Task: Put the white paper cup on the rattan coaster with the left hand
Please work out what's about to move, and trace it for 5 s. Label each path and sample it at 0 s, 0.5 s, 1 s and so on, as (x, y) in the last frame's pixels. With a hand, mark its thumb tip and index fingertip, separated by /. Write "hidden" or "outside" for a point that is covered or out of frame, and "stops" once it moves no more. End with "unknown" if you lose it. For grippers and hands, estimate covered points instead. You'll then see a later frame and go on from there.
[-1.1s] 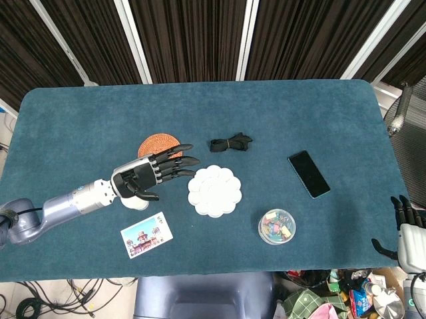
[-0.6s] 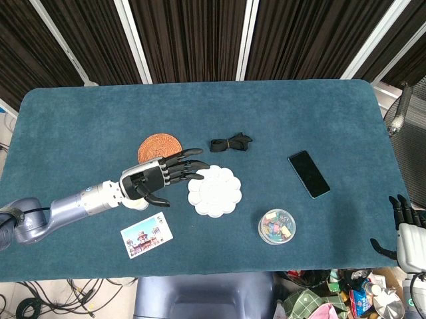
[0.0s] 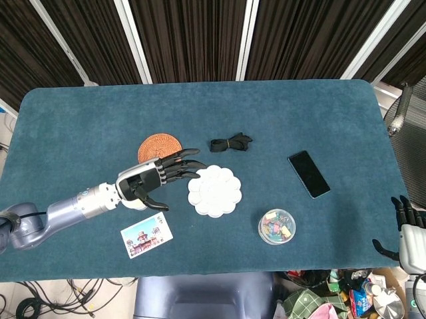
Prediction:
white paper cup: (134, 197) (134, 197) (134, 197) (134, 197) (134, 197) (134, 197) (134, 197) (134, 197) (133, 194) (131, 190) (135, 173)
left robot hand: (168, 209)/(200, 176) (151, 198)/(168, 150) (116, 195)/(118, 147) (104, 202)/(102, 160) (111, 210)/(110, 170) (122, 213)/(125, 175) (129, 215)/(134, 180) (134, 214)/(139, 182) (134, 209)/(140, 179) (131, 203)/(138, 175) (136, 185)/(141, 157)

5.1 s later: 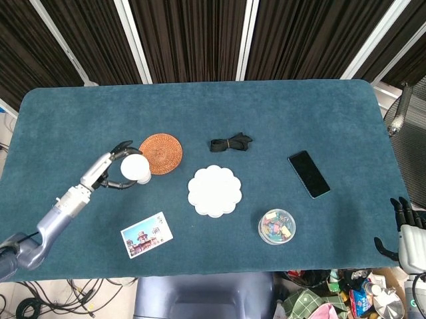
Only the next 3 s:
white paper cup: (136, 169) (145, 146) (153, 146) (156, 149) stops
left robot hand: (137, 181)/(142, 153) (148, 156)/(151, 130) (155, 154)/(158, 130) (161, 163)/(160, 131) (154, 168)/(153, 129) (126, 174)/(130, 129) (74, 196)/(71, 146)

